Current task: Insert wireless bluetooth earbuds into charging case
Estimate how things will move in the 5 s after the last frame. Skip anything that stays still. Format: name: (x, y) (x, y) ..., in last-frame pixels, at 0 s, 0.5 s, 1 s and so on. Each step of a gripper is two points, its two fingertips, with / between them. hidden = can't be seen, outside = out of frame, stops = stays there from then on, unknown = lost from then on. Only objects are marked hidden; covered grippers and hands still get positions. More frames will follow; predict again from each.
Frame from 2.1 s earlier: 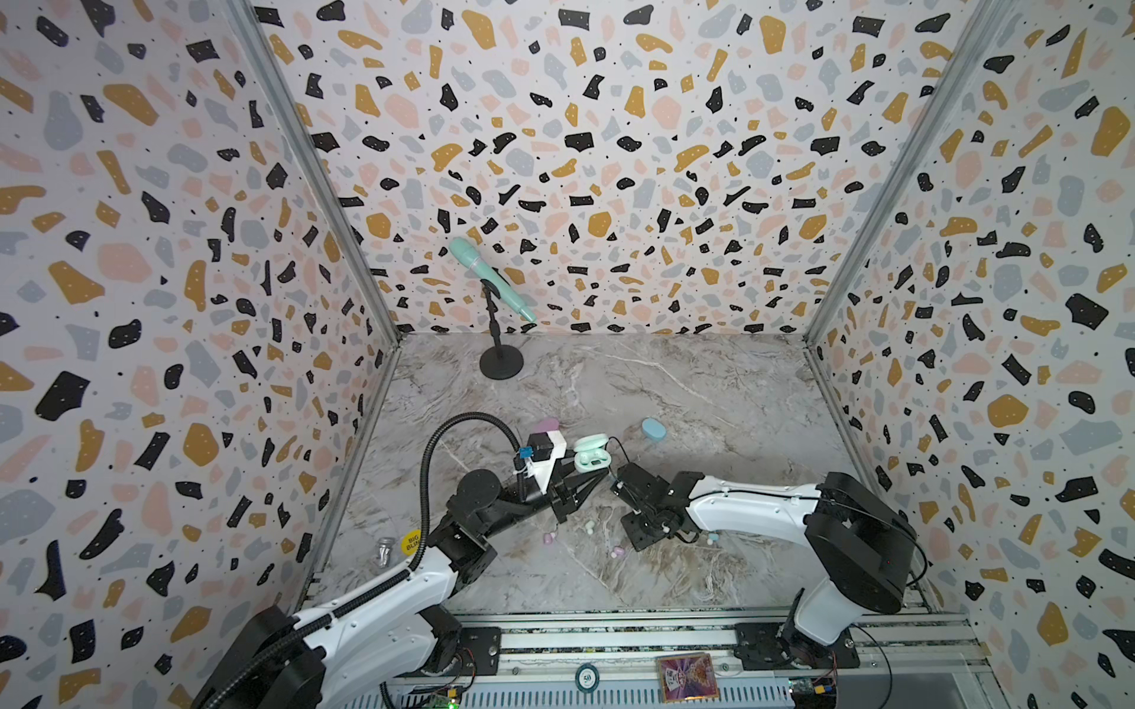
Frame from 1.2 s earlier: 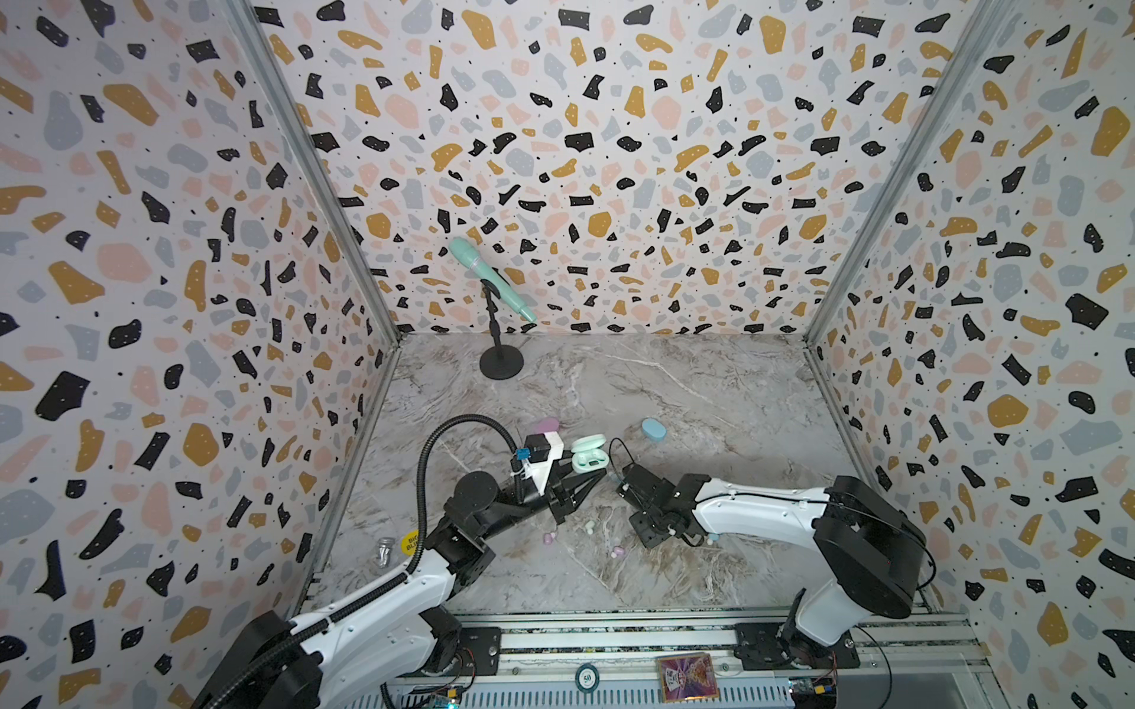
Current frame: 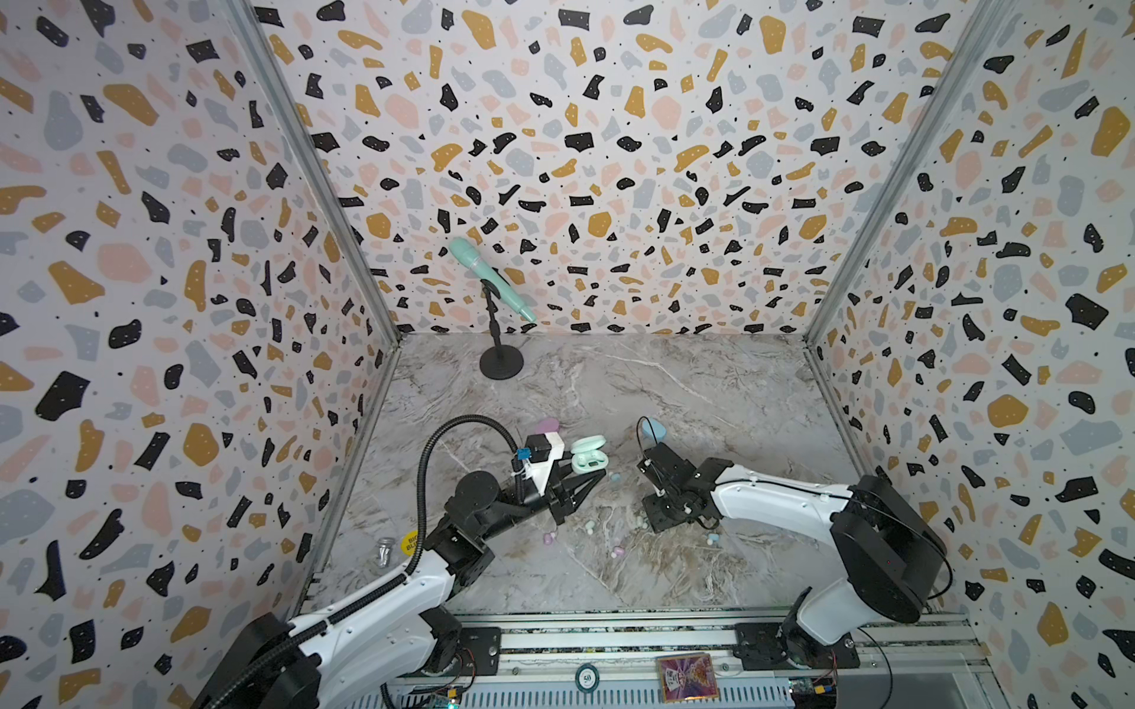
mint green charging case: (589, 454) (585, 452) (584, 452) (584, 452) (584, 452) (584, 452) (584, 452) (584, 452) (588, 454) (600, 453) (633, 447)
mint green earbud: (640, 521) (640, 521) hidden hidden hidden hidden hidden hidden hidden hidden (677, 466)
left gripper: (592, 459)/(605, 471) (591, 457)/(603, 470) (589, 457)/(601, 470) (589, 457)/(601, 470) (589, 457)/(601, 470) (589, 457)/(601, 470) (589, 457)/(601, 470) (589, 457)/(601, 470) (592, 459)/(604, 473) (605, 459)/(617, 473) (635, 455)/(645, 469)
right gripper: (644, 507)/(654, 532) (631, 509)/(638, 526) (631, 512)/(638, 528) (627, 511)/(634, 527) (622, 510)/(630, 526) (628, 514)/(637, 530) (631, 514)/(640, 532) (631, 516)/(640, 532) (638, 516)/(646, 530) (656, 498)/(661, 507) (671, 473)/(673, 479)

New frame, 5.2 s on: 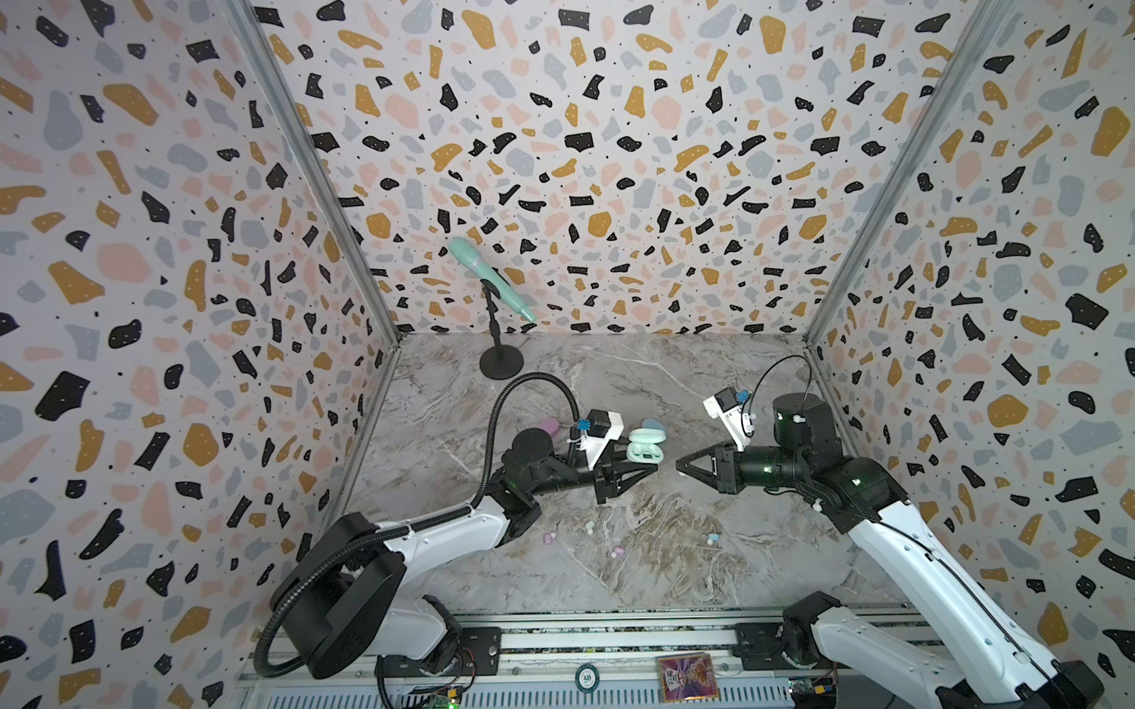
mint green charging case: (645, 445) (651, 454) (652, 458) (651, 459) (651, 459) (651, 459) (649, 458) (648, 456) (647, 456) (631, 450) (615, 444)
mint green earbud: (677, 466) (669, 463) (661, 462) (658, 463) (657, 463) (656, 463) (655, 463) (650, 463) (645, 463) (632, 456) (618, 450)
left gripper: (647, 454)/(656, 468) (652, 463)/(661, 478) (653, 467)/(661, 482) (653, 468)/(661, 484) (651, 468)/(660, 484) (651, 468)/(660, 484) (651, 468)/(660, 482) (650, 467)/(659, 481) (649, 466)/(658, 480) (633, 459)/(642, 472) (617, 452)/(626, 464)
right gripper: (677, 463)/(677, 468) (669, 459)/(669, 465) (661, 458)/(661, 464) (657, 459)/(657, 464) (656, 459)/(656, 464) (655, 459)/(655, 464) (653, 459)/(653, 464) (649, 459)/(649, 464) (644, 459)/(644, 464) (635, 461)/(635, 467) (626, 464)/(626, 469)

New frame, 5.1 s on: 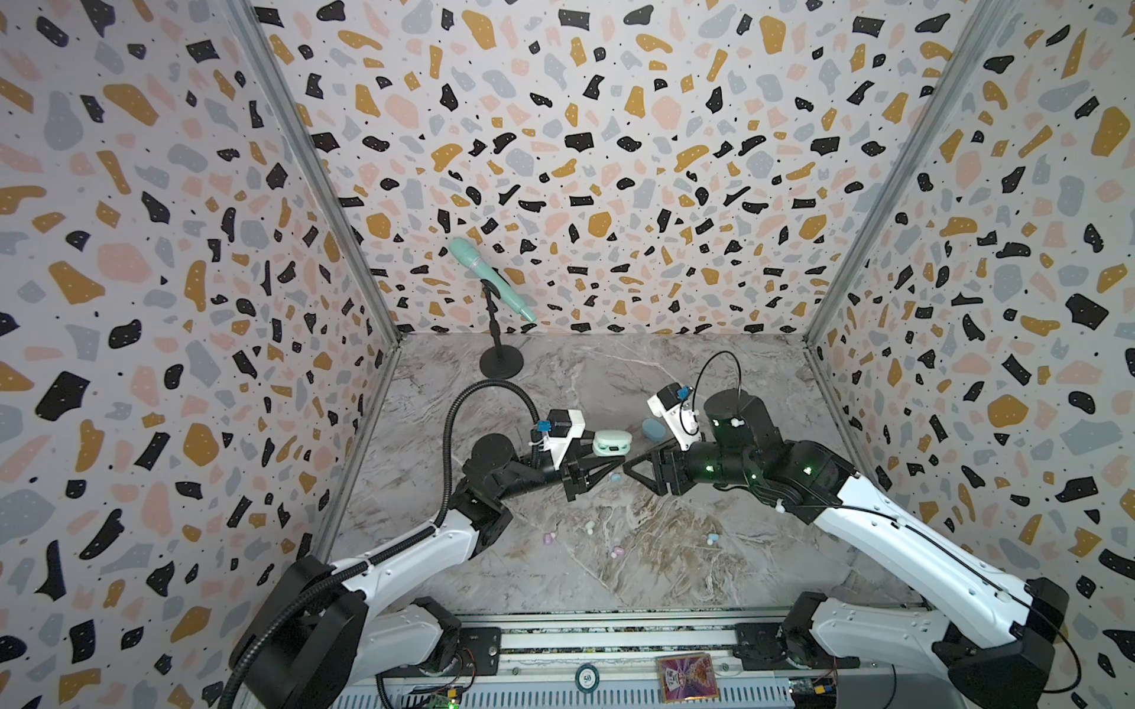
mint green charging case: (612, 443) (612, 449) (611, 452) (604, 444) (588, 428) (567, 409) (560, 399) (553, 393) stops
mint green earbud: (615, 448) (615, 456) (614, 459) (608, 450) (594, 434) (573, 415) (567, 404) (560, 398) stops
left gripper: (614, 450)/(622, 463) (615, 458)/(624, 471) (614, 461)/(623, 475) (608, 453)/(617, 466) (594, 436)/(603, 448) (573, 417)/(585, 427) (567, 406)/(579, 415) (560, 400)/(572, 409) stops
right gripper: (624, 464)/(624, 470) (617, 445)/(618, 452) (610, 441)/(611, 447) (618, 458)/(618, 464) (621, 491)/(623, 498) (598, 512)/(605, 521) (587, 511)/(599, 518) (581, 516)/(595, 523) stops

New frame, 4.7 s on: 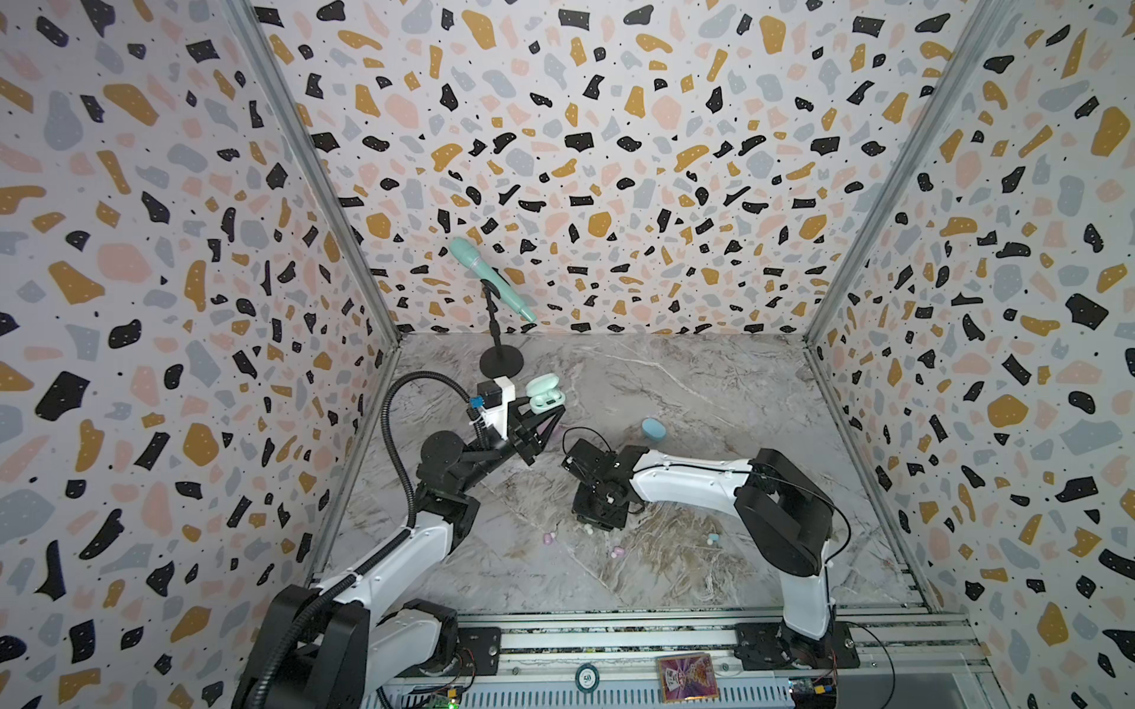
mint green charging case: (544, 393) (544, 393) (544, 393) (557, 403) (573, 414) (587, 420) (599, 425) stops
mint green earbud: (551, 399) (551, 399) (551, 399) (564, 409) (580, 420) (593, 425) (605, 430) hidden hidden hidden hidden
mint green earbud: (589, 526) (589, 526) (589, 526) hidden hidden hidden (615, 418) (602, 420) (595, 423) stops
left gripper: (551, 401)/(564, 409) (551, 401)/(564, 409) (551, 401)/(564, 409) (564, 410)/(576, 420) (580, 421)/(591, 432) (592, 428)/(603, 439) (603, 433)/(614, 446) stops
right gripper: (575, 514)/(594, 525) (573, 514)/(594, 523) (577, 518)/(593, 526) (601, 498)/(610, 505) (629, 471)/(632, 478) (629, 444)/(630, 450) (617, 418)/(617, 424) (602, 416)/(602, 422) (595, 419)/(595, 424) stops

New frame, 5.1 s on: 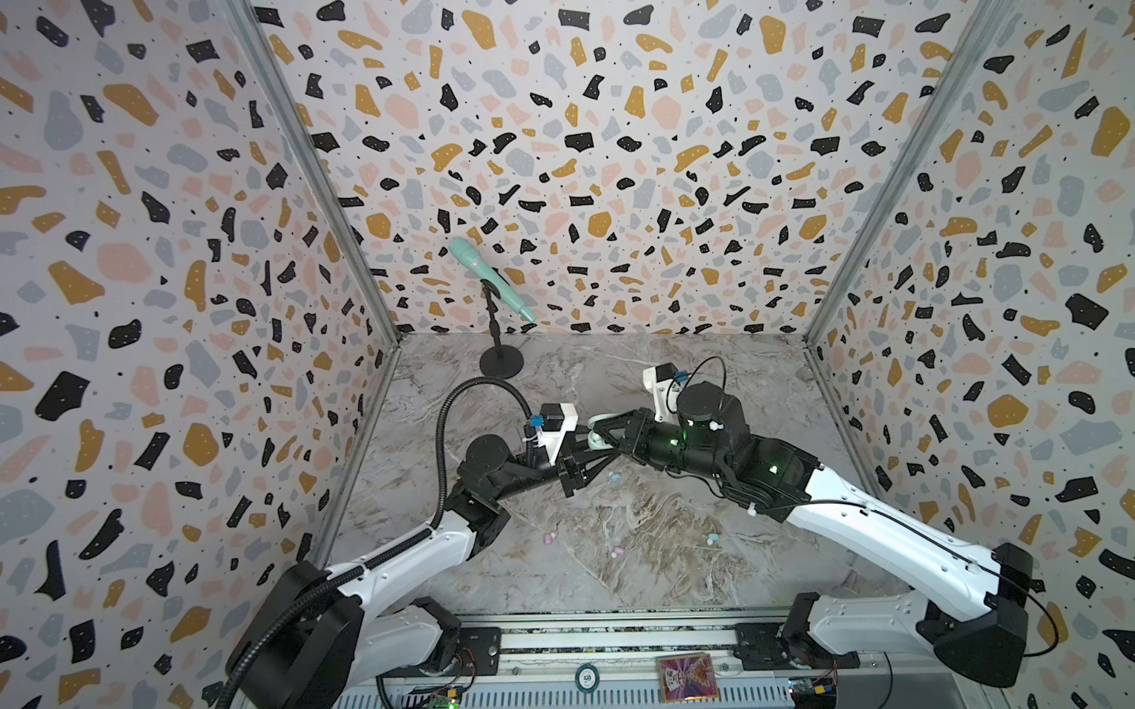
left gripper: (608, 440)/(621, 452) (610, 441)/(622, 454) (610, 443)/(622, 455) (610, 443)/(622, 456) (608, 443)/(621, 456) (609, 448)/(621, 460) (609, 451)/(619, 463) (607, 453)/(618, 466) (607, 454)/(618, 467) (606, 453)/(617, 467) (594, 462)/(615, 469)
right gripper: (594, 425)/(594, 431) (596, 425)/(596, 432) (596, 427)/(596, 434) (599, 427)/(599, 434) (606, 416)/(608, 423) (608, 398)/(609, 408) (591, 427)/(597, 442) (591, 434)/(598, 454) (587, 433)/(595, 458) (588, 439)/(599, 464) (629, 443)/(639, 465)

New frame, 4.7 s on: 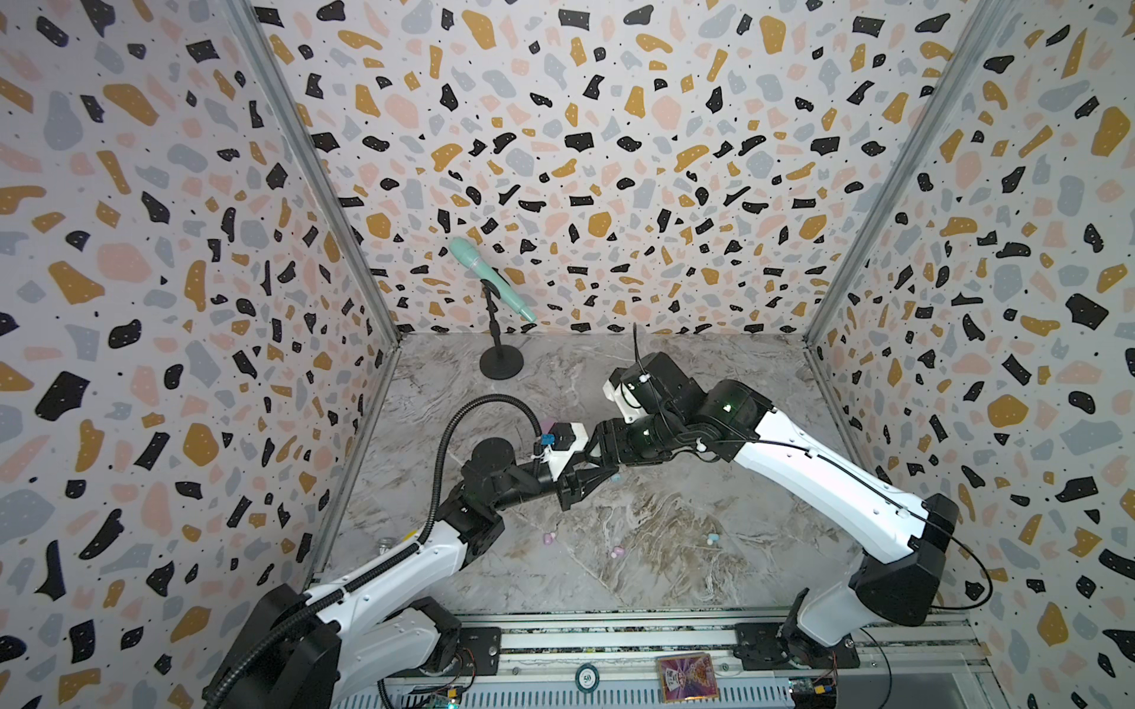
left gripper: (605, 452)/(617, 468) (587, 469)/(614, 469) (571, 471)/(599, 461) (564, 468)/(589, 457) (558, 464)/(583, 453) stops
right gripper: (589, 441)/(601, 466) (656, 445)/(664, 465) (729, 464)/(731, 482) (745, 479)/(747, 498) (734, 464)/(733, 482) (683, 423)/(682, 440) (641, 403)/(641, 422) (617, 415)/(620, 435) (623, 414)/(631, 436) (627, 415)/(637, 439) (629, 419)/(638, 443)

